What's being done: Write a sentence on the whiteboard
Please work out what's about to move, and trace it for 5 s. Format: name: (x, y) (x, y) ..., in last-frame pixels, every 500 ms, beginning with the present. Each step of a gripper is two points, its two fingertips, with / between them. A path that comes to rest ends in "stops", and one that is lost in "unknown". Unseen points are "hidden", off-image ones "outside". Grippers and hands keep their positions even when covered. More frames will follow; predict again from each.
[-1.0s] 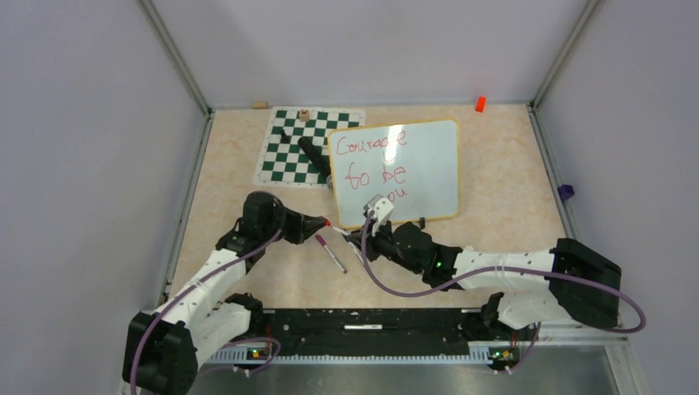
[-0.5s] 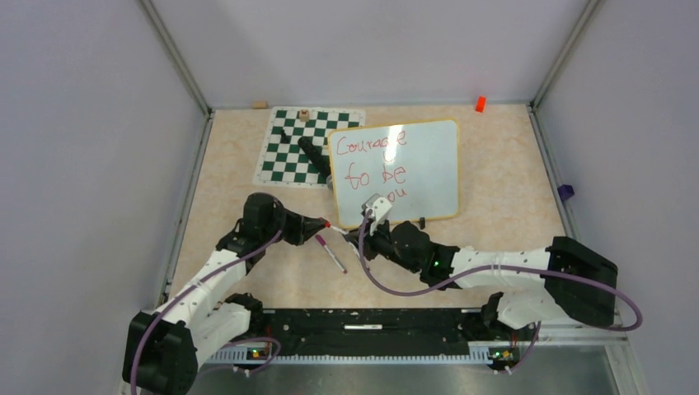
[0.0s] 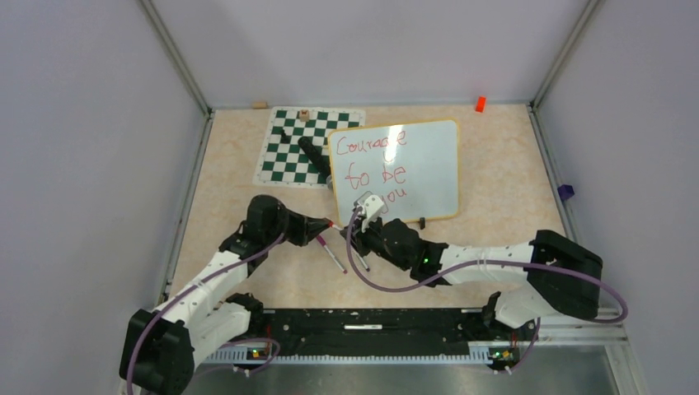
red-capped marker: (348, 232) (351, 233) (359, 233) (380, 233) (389, 242) (385, 246) (384, 248) stops
robot's left gripper: (329, 223)/(329, 223) (335, 221)/(335, 221) (340, 223)/(340, 223) (336, 229)/(342, 212) (312, 221)/(325, 208) (302, 221)/(317, 211) (292, 216)/(309, 208) (284, 216)/(307, 209) (260, 213)/(289, 208) (232, 207)/(260, 197) (234, 188)/(262, 182)
robot's right gripper: (342, 229)/(343, 228) (345, 225)/(346, 224) (349, 226)/(351, 225) (372, 227)/(374, 226) (383, 256)/(385, 255) (384, 249)/(386, 248) (374, 238)/(377, 237) (381, 222)/(401, 215) (465, 196)/(487, 202) (478, 204)/(503, 209) (472, 188)/(503, 193)

